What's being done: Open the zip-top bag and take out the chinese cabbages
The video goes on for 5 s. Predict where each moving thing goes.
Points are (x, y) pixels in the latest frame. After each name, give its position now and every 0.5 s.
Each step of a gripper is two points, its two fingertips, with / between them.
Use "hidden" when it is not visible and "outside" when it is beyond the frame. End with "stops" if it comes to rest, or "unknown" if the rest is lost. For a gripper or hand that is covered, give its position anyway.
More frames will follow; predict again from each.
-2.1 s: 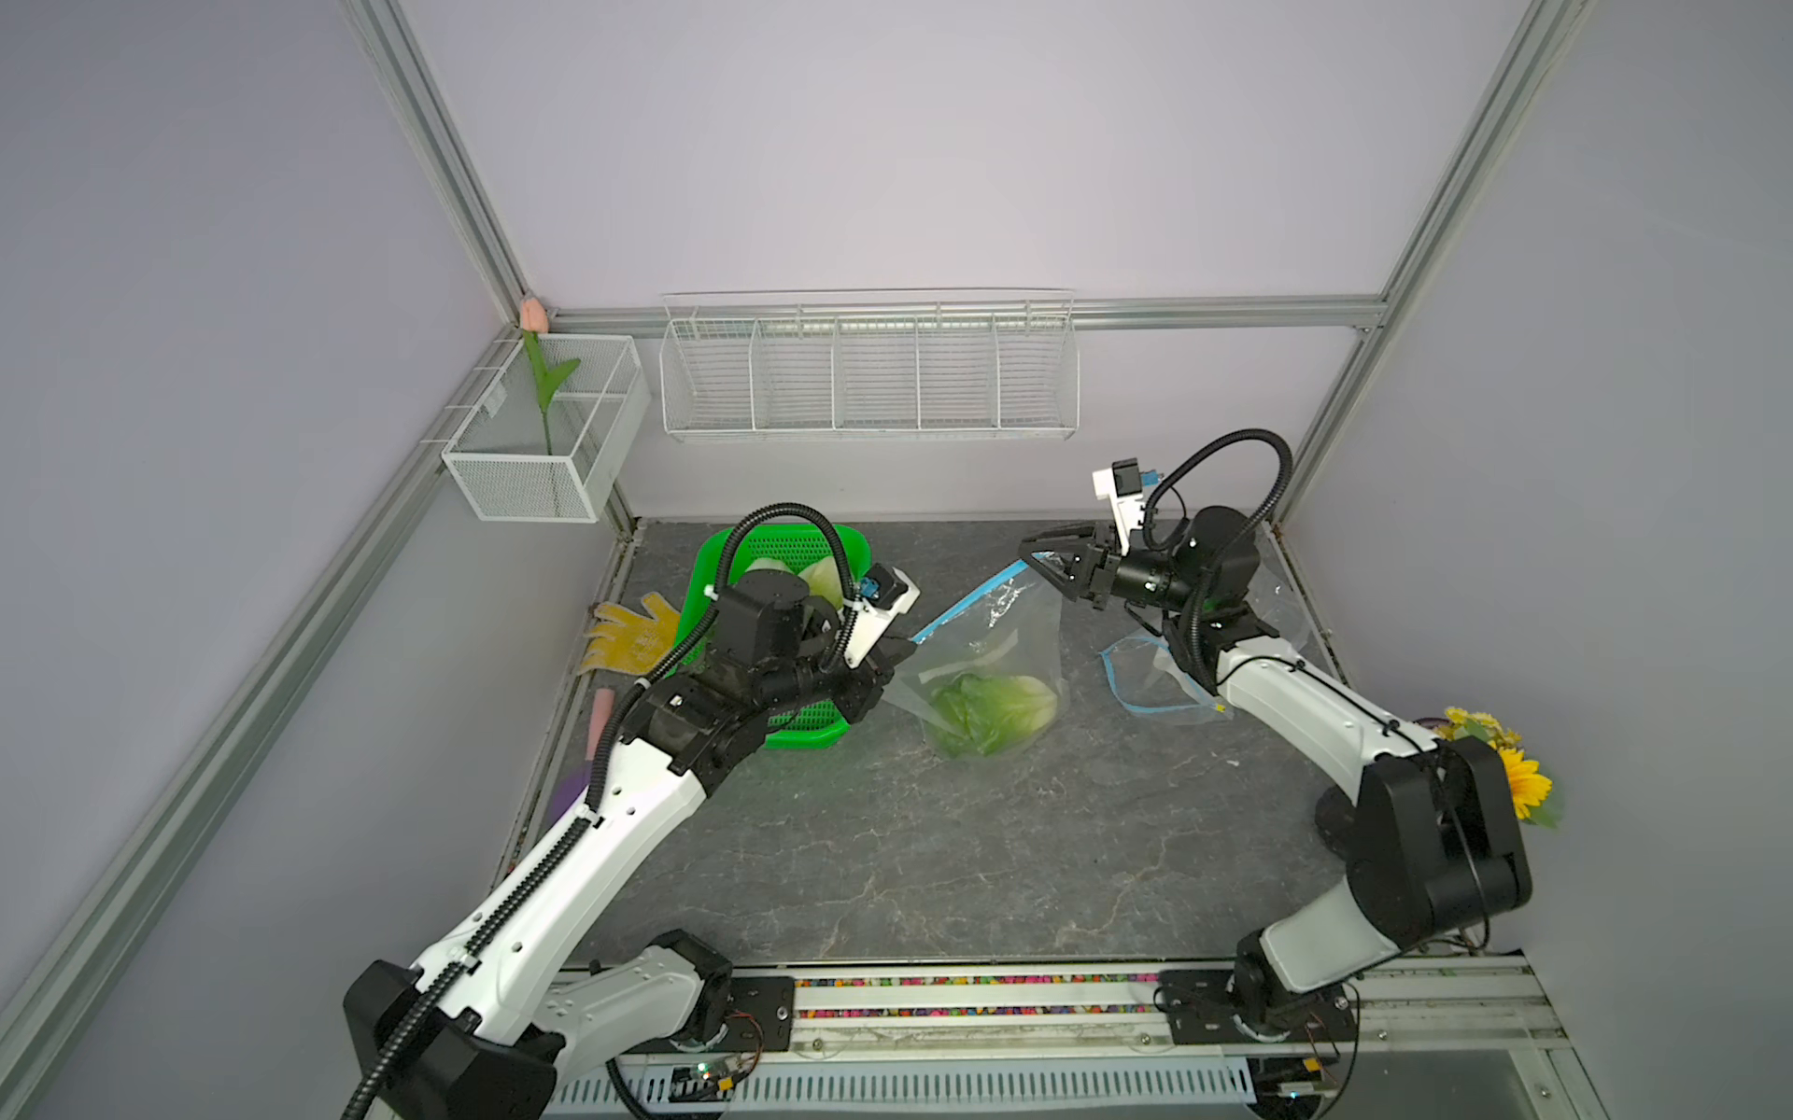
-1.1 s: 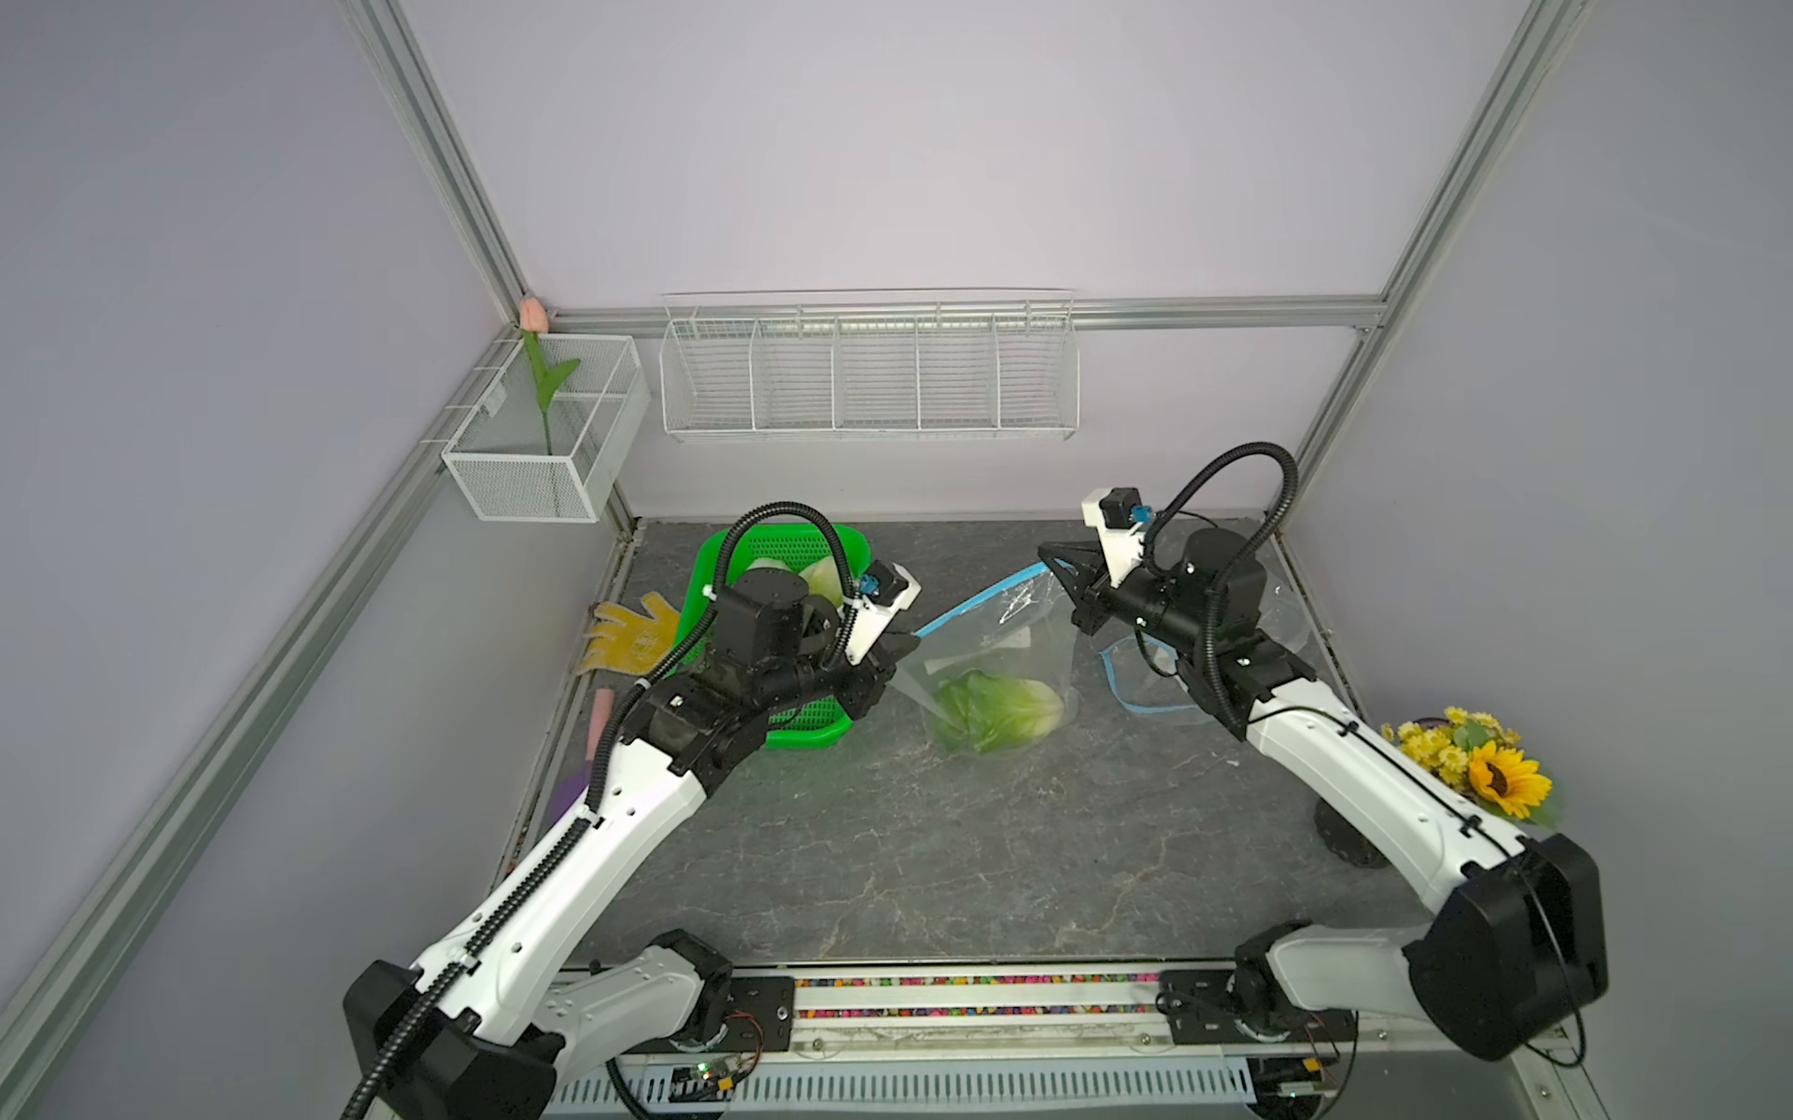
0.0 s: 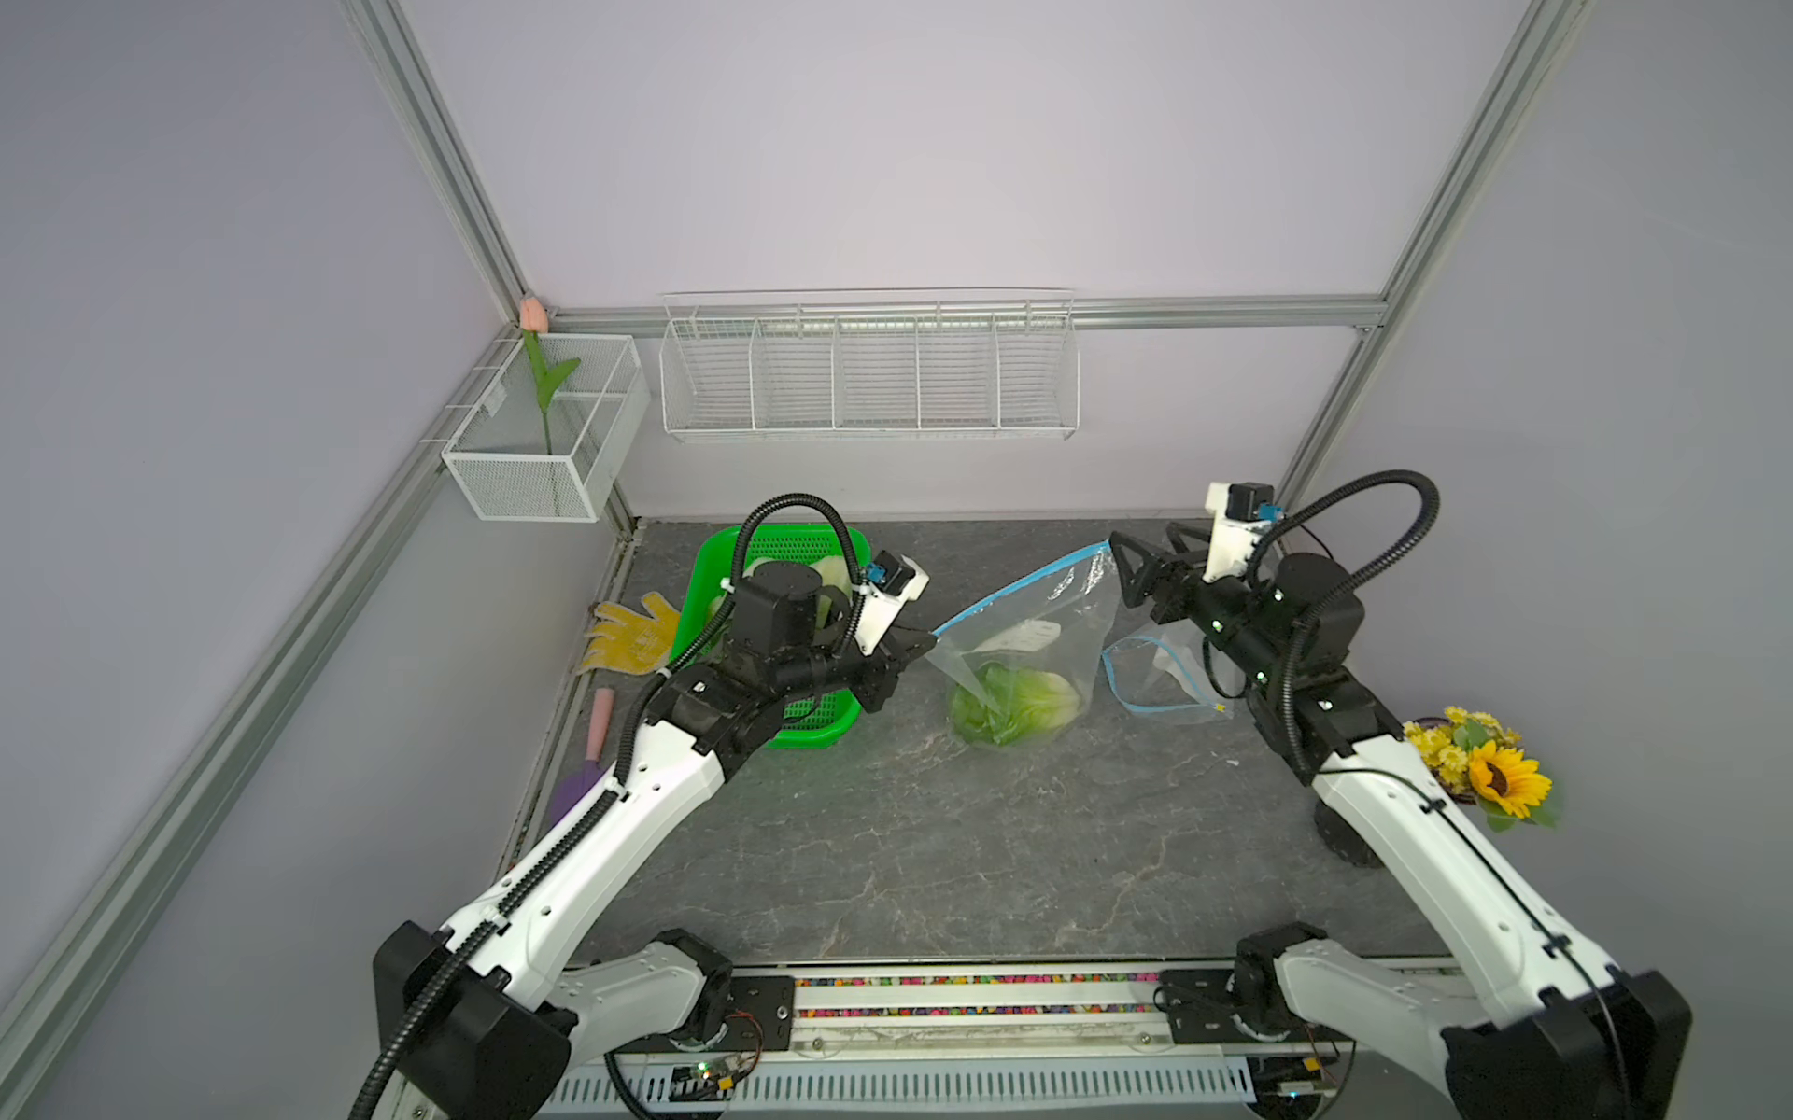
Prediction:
left gripper: (936, 641)/(930, 636) (957, 650)/(954, 644) (977, 661)/(974, 654) (988, 666)/(985, 658) (989, 666)/(986, 658) (989, 664)/(986, 658) (989, 664)/(986, 658) (977, 644)/(975, 637) (941, 584)/(943, 573) (978, 593)/(978, 581) (988, 607)/(988, 593)
right gripper: (1110, 535)/(1118, 560) (1079, 610)/(1092, 655) (1039, 566)/(1048, 594) (1032, 542)/(1040, 560) (1042, 537)/(1050, 552) (1042, 535)/(1048, 548) (1041, 537)/(1047, 548) (1042, 544)/(1048, 556) (1050, 554)/(1056, 568) (1017, 599)/(1020, 610) (996, 607)/(999, 618)

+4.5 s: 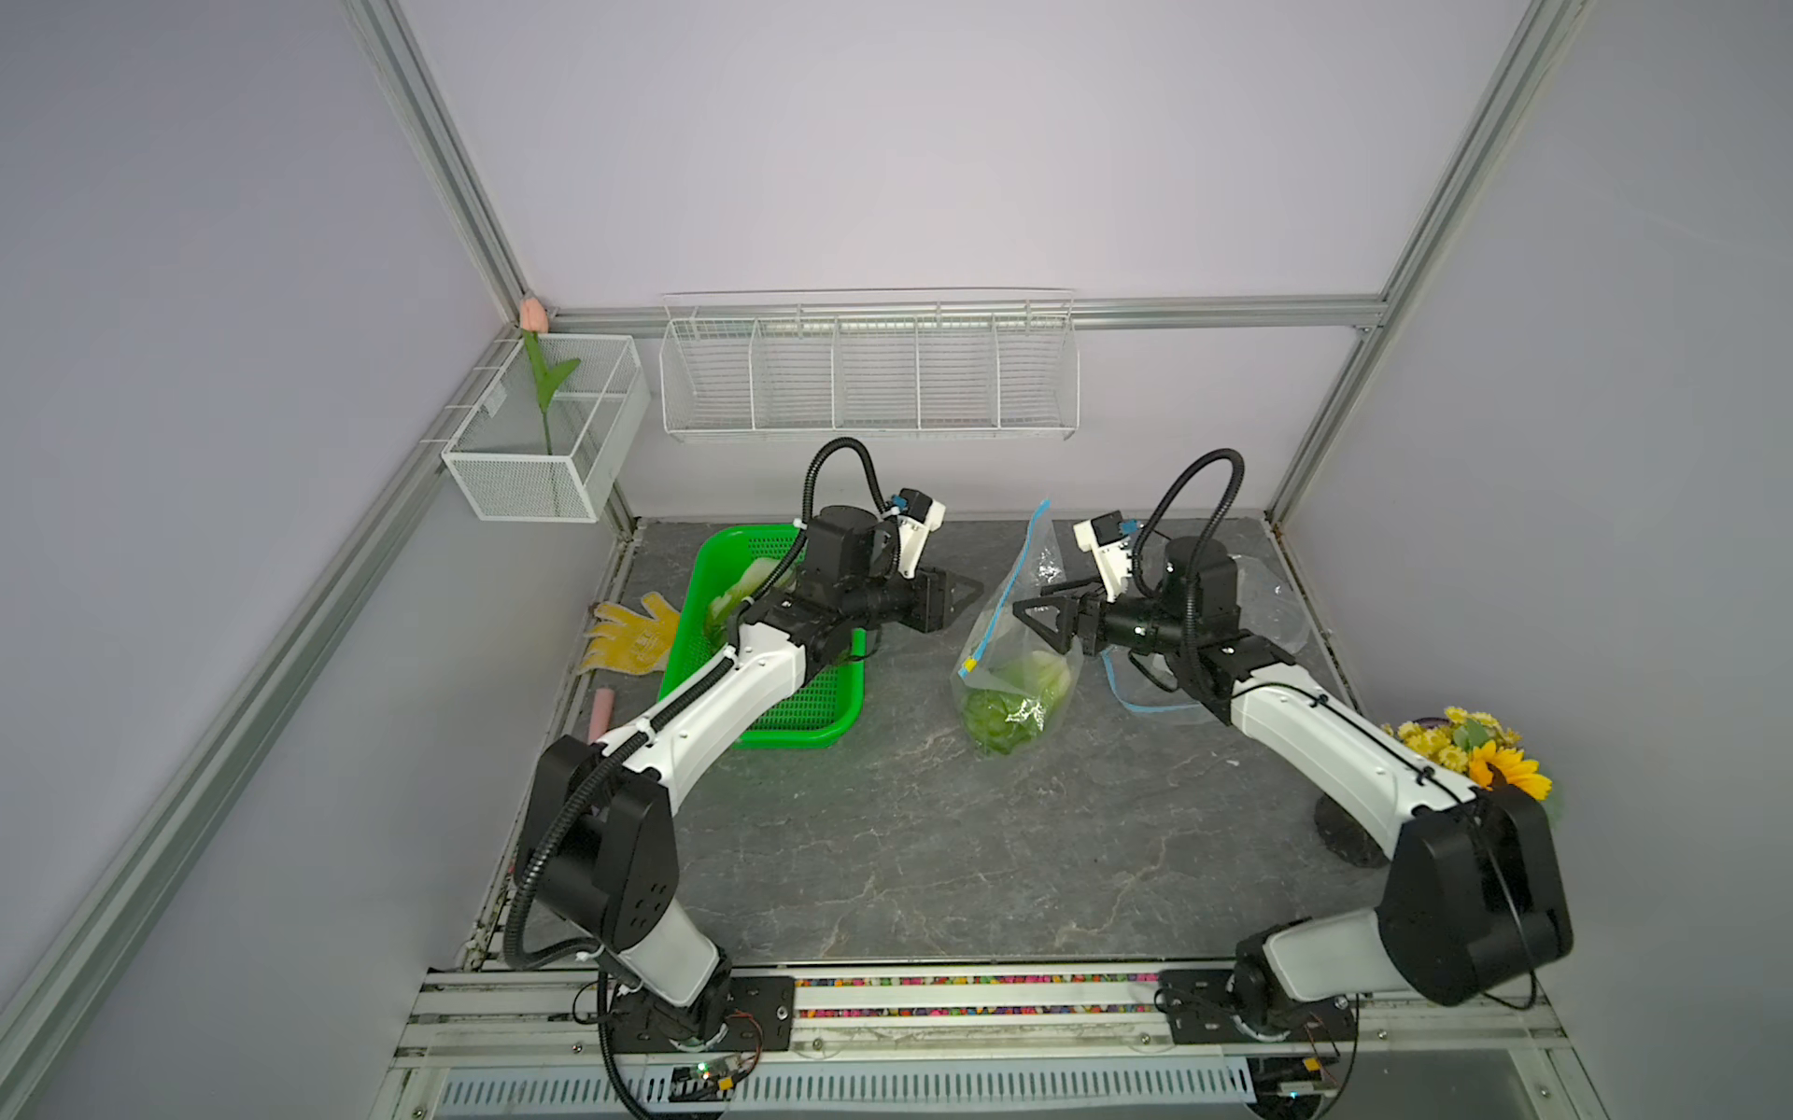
left gripper: (981, 594)/(981, 582) (989, 608)/(989, 594) (996, 610)/(994, 598) (995, 601)/(992, 592) (997, 601)/(994, 593) (999, 604)/(996, 595) (997, 602)/(995, 593) (997, 602)/(995, 591) (996, 604)/(994, 596) (992, 614)/(990, 606) (1026, 634)/(1025, 624)
right gripper: (1014, 602)/(1017, 613) (995, 608)/(997, 619) (1013, 605)/(1016, 614) (1024, 605)/(1026, 613) (1023, 607)/(1026, 615) (1021, 609)/(1024, 618) (1022, 609)/(1025, 618) (1001, 618)/(1003, 626) (1009, 611)/(1011, 620) (1051, 602)/(1053, 610) (1094, 615)/(1097, 624)

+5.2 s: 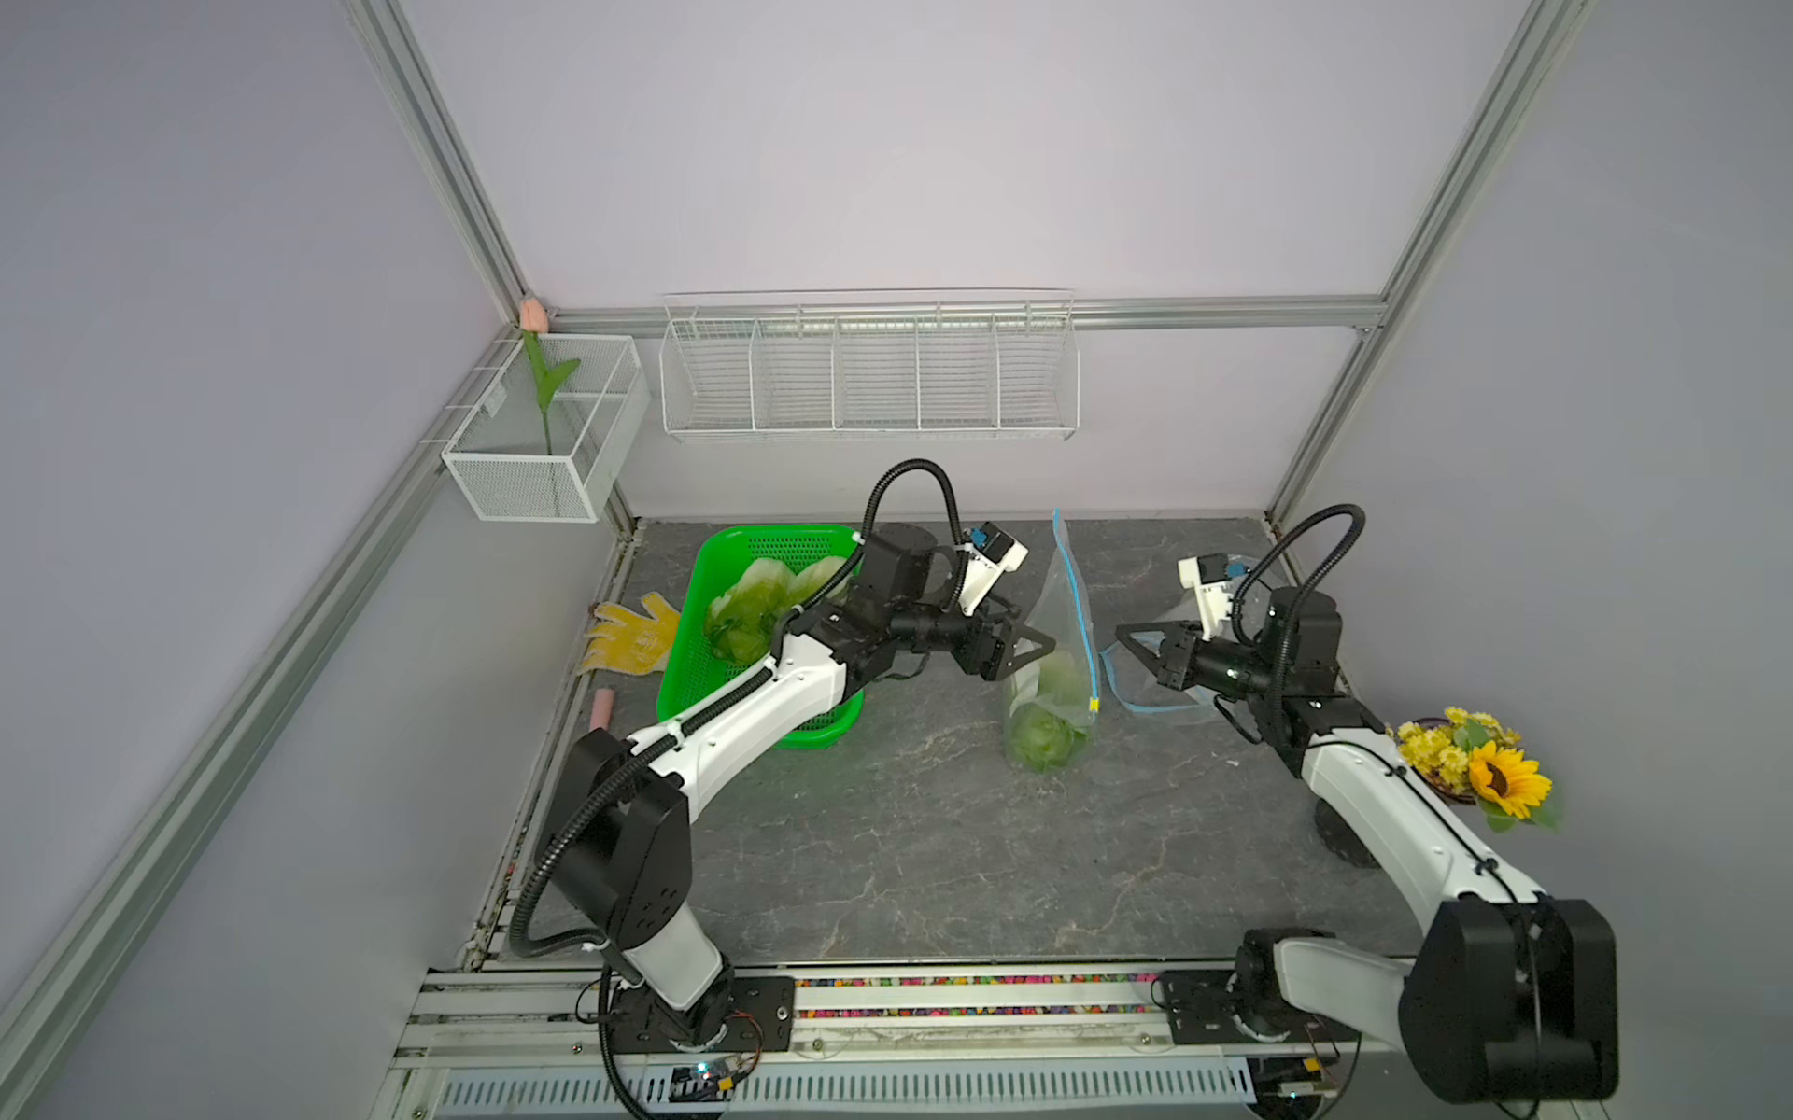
left gripper: (1053, 650)/(1053, 638) (1057, 644)/(1056, 632) (1060, 639)/(1058, 625) (1062, 638)/(1059, 626) (1063, 653)/(1062, 642) (1075, 669)/(1074, 658) (1095, 667)/(1092, 657) (1104, 661)/(1101, 652) (1085, 638)/(1082, 629) (1080, 613)/(1078, 605) (1063, 607)/(1060, 598)
right gripper: (1115, 627)/(1118, 636) (1094, 624)/(1097, 633) (1073, 621)/(1076, 631) (1067, 620)/(1070, 631) (1083, 620)/(1086, 632) (1094, 619)/(1097, 630) (1099, 619)/(1103, 631) (1107, 619)/(1112, 633) (1117, 619)/(1123, 633) stops

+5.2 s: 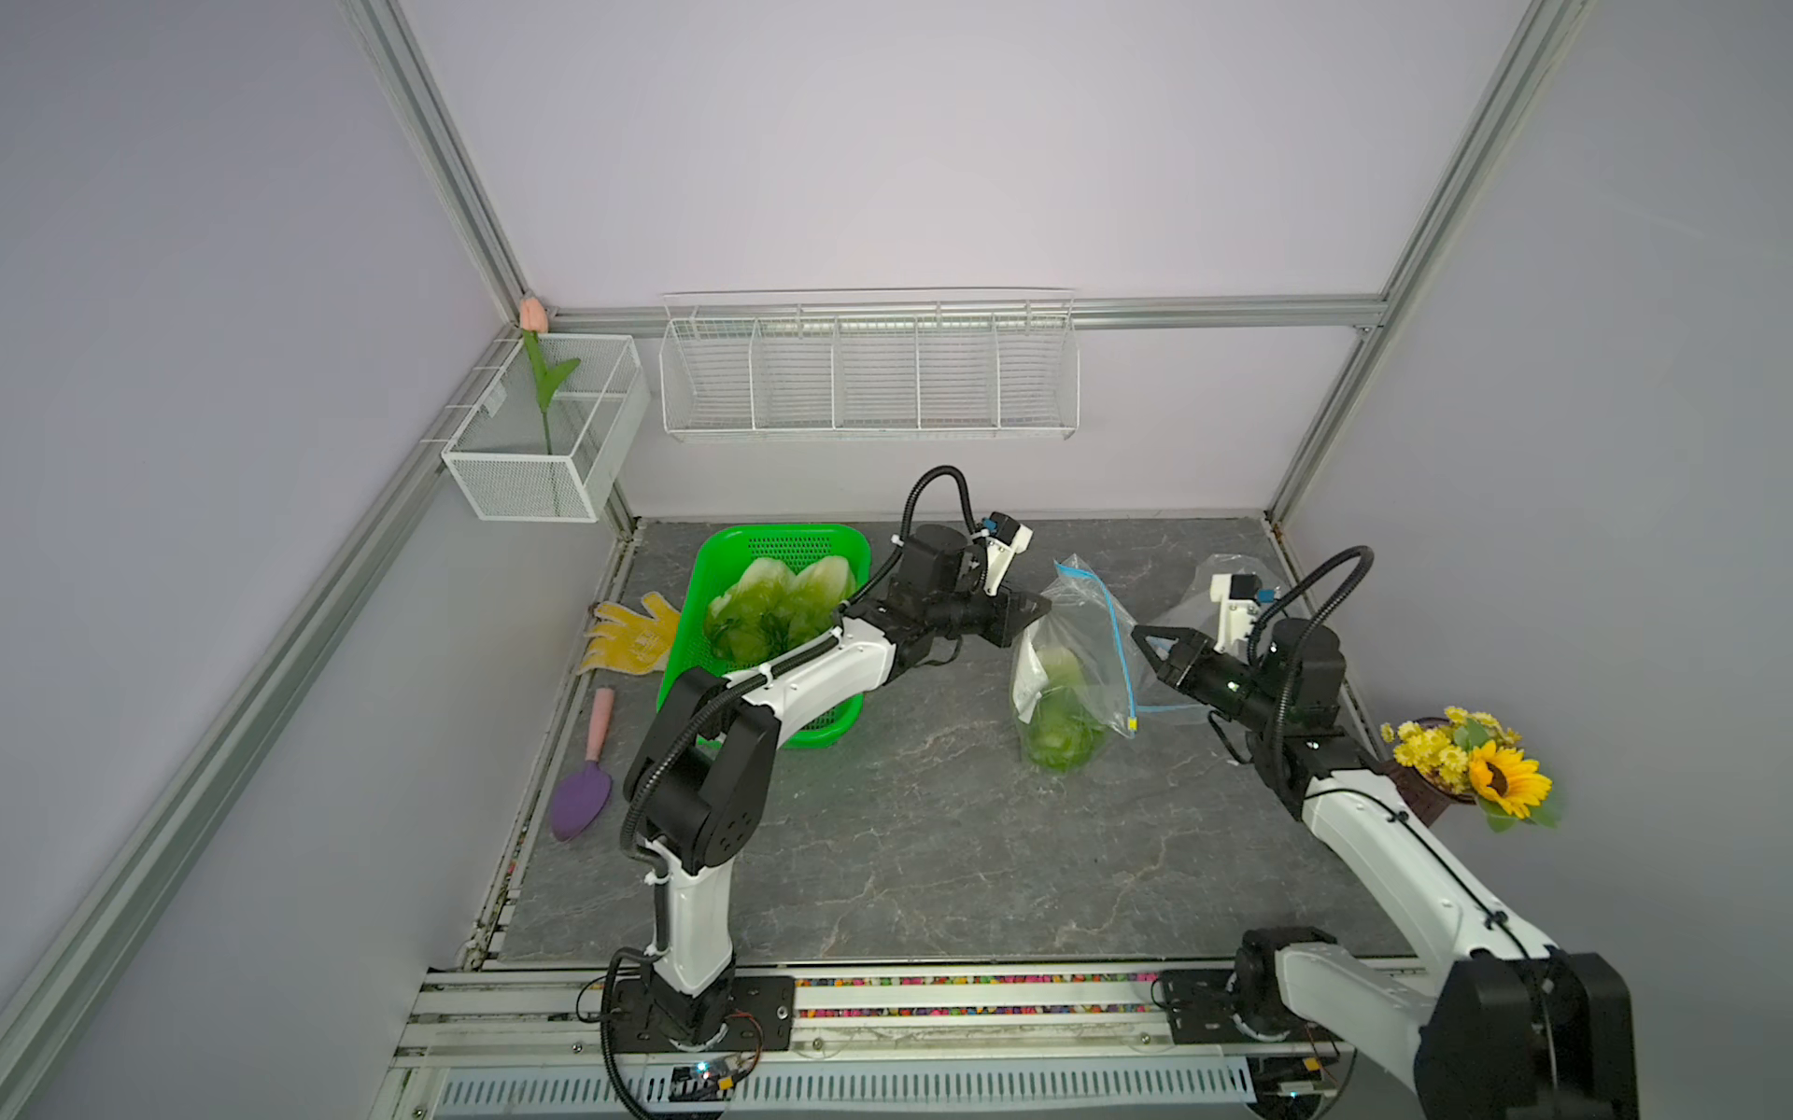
clear zip-top bag with blue seal: (1073, 661) (1054, 661) (1053, 661) (1052, 659) (1051, 657) (1051, 653) (1051, 657) (1051, 658) (1054, 658) (1108, 610) (1090, 618)
green chinese cabbage: (1062, 711) (1048, 709) (1045, 708) (1048, 707) (1051, 706) (1050, 706) (1048, 706) (1048, 706) (1051, 703) (1101, 665) (1100, 666)
left gripper: (1053, 608)/(1051, 599) (1007, 603)/(1004, 595) (1000, 600)/(997, 594) (1000, 599)/(997, 594) (1001, 596)/(998, 589) (1011, 583)/(1008, 569) (1053, 587)/(1048, 573) (1069, 595)/(1063, 583) (1067, 600)/(1061, 591) (1055, 565)/(1052, 557) (1010, 595)/(1009, 587)
right gripper: (1132, 627)/(1135, 638) (1171, 634)/(1179, 678) (1132, 609)/(1152, 668) (1108, 610)/(1125, 665) (1095, 617)/(1106, 664) (1093, 606)/(1103, 652) (1083, 600)/(1097, 648) (1084, 601)/(1095, 647) (1100, 599)/(1105, 618) (1161, 551)/(1162, 567) (1118, 552)/(1119, 564)

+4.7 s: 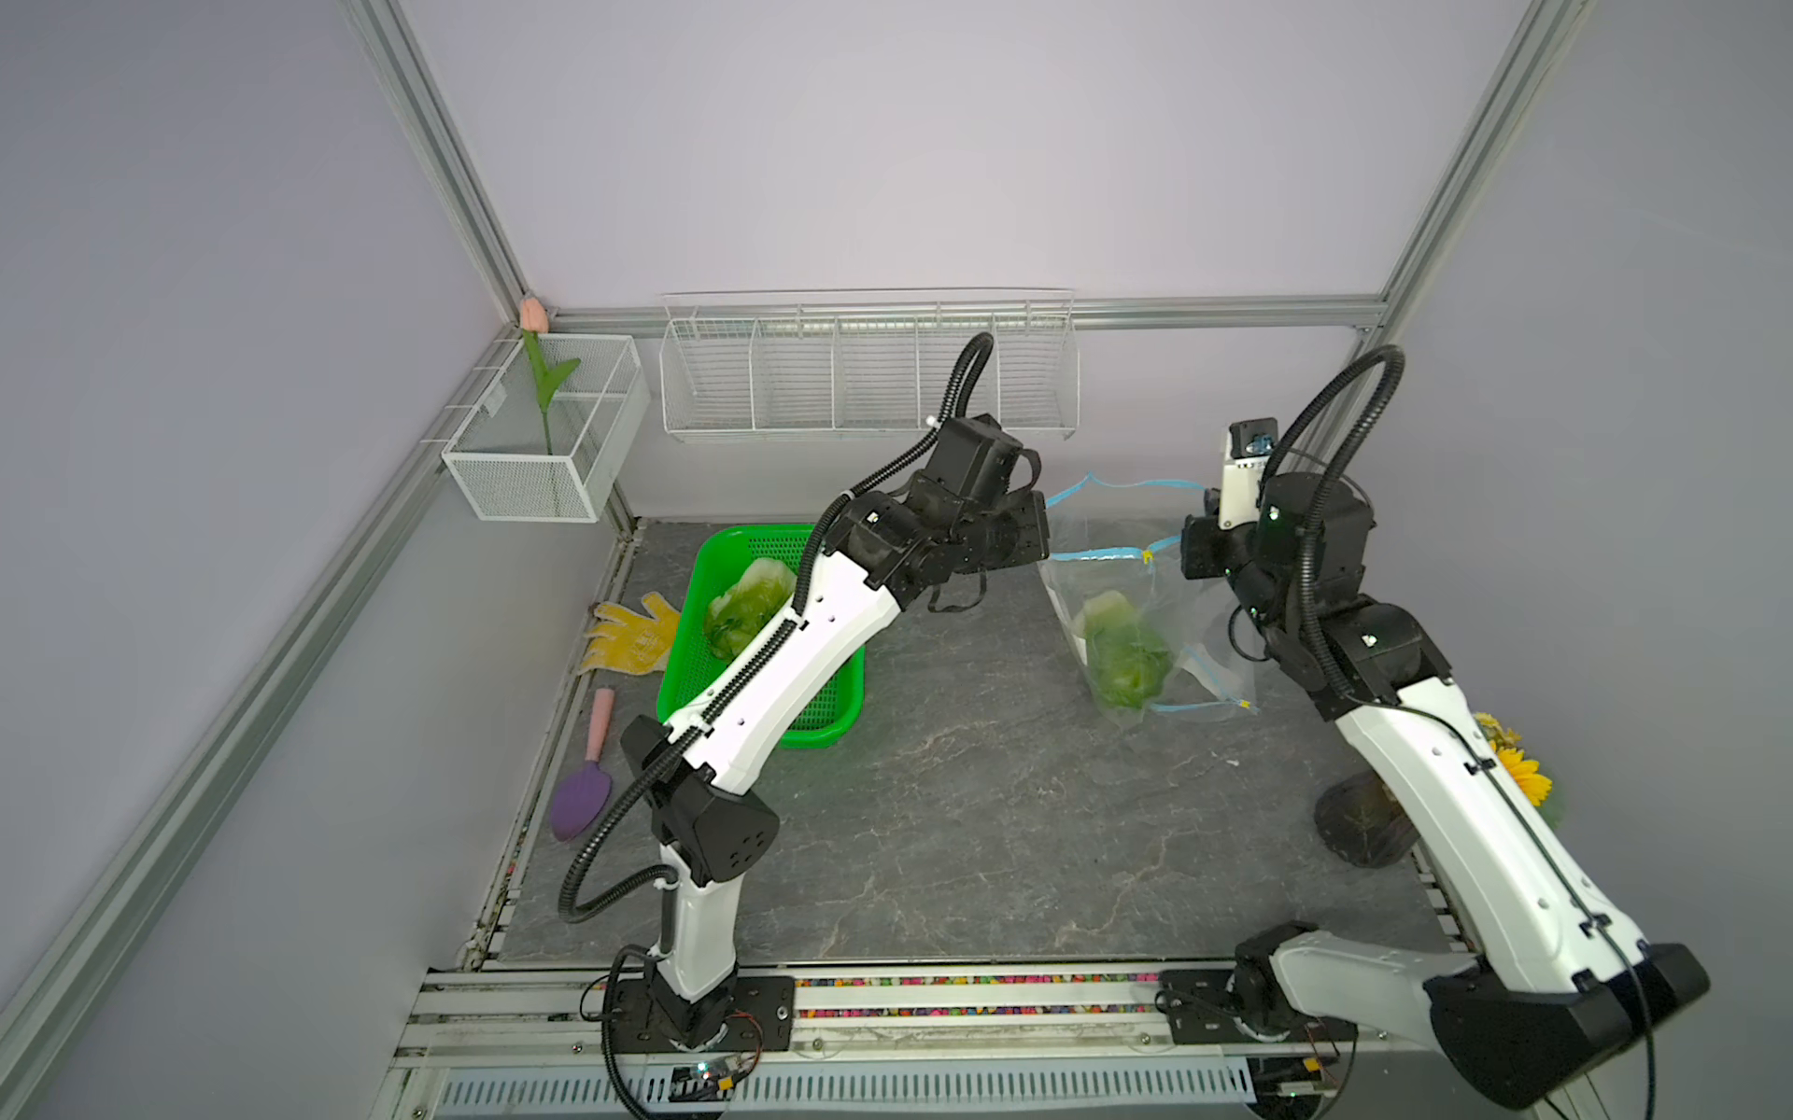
clear zip-top bag with blue seal: (1129, 591) (1065, 636) (1052, 636) (1047, 642) (1042, 647) (1035, 651) (1020, 666) stops
green chinese cabbage: (1121, 650) (1087, 678) (1084, 679) (1072, 680) (1053, 680) stops
left gripper: (1051, 552)/(1048, 543) (983, 624)/(983, 616) (990, 594)/(987, 586) (1016, 584)/(1014, 575) (1026, 592)/(1023, 581) (1013, 612)/(1012, 600) (992, 668)/(998, 653) (984, 683)/(990, 666) (990, 687)/(995, 671) stops
right gripper: (1185, 532)/(1185, 546) (1073, 566)/(1076, 577) (1035, 568)/(1040, 580) (1019, 563)/(1028, 583) (1014, 555)/(1030, 590) (1036, 559)/(1055, 602) (1095, 590)/(1104, 628) (1082, 631)/(1090, 657) (1074, 639)/(1086, 663) (1068, 651)/(1080, 670) (1069, 665)/(1077, 676)

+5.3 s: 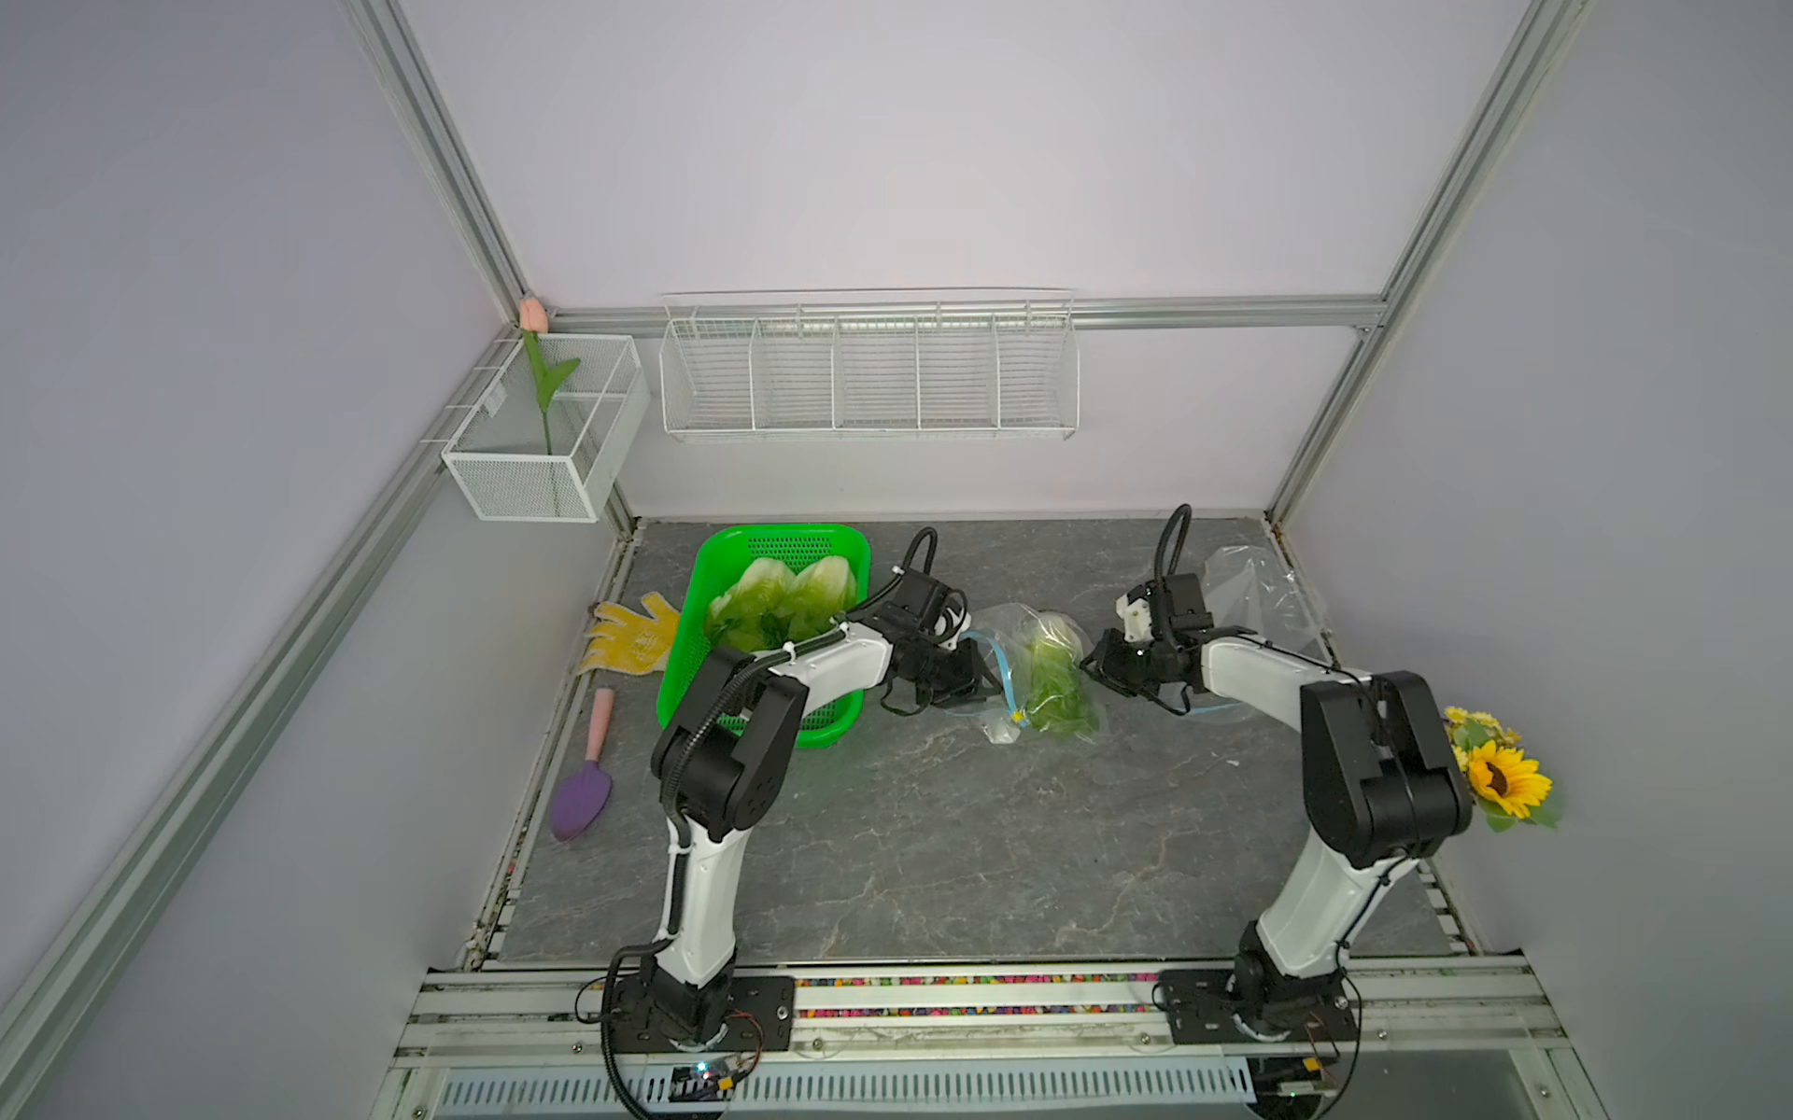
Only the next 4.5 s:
clear zip-top bag with blue seal: (1025, 675) (1011, 677) (1004, 679) (1004, 682) (1007, 685) (1009, 690) (1009, 691) (1009, 682) (993, 640) (975, 608)
green chinese cabbage: (1056, 680) (1031, 687) (1023, 690) (1023, 693) (1026, 695) (1030, 697) (1029, 698) (1027, 694) (1005, 654) (989, 622)
left gripper: (992, 697)/(997, 680) (982, 688)/(986, 671) (976, 674)/(981, 659) (982, 687)/(990, 668) (998, 698)/(1010, 677) (1009, 706)/(1023, 681) (1010, 704)/(1021, 682) (1001, 691)/(1010, 672) (976, 652)/(982, 636) (958, 630)/(964, 613)
right gripper: (1079, 661)/(1084, 672) (1060, 665)/(1066, 679) (1059, 666)/(1065, 680) (1060, 666)/(1065, 680) (1062, 666)/(1066, 680) (1060, 667)/(1065, 681) (1056, 670)/(1061, 684) (1067, 669)/(1073, 682) (1098, 668)/(1104, 679) (1121, 672)/(1126, 683)

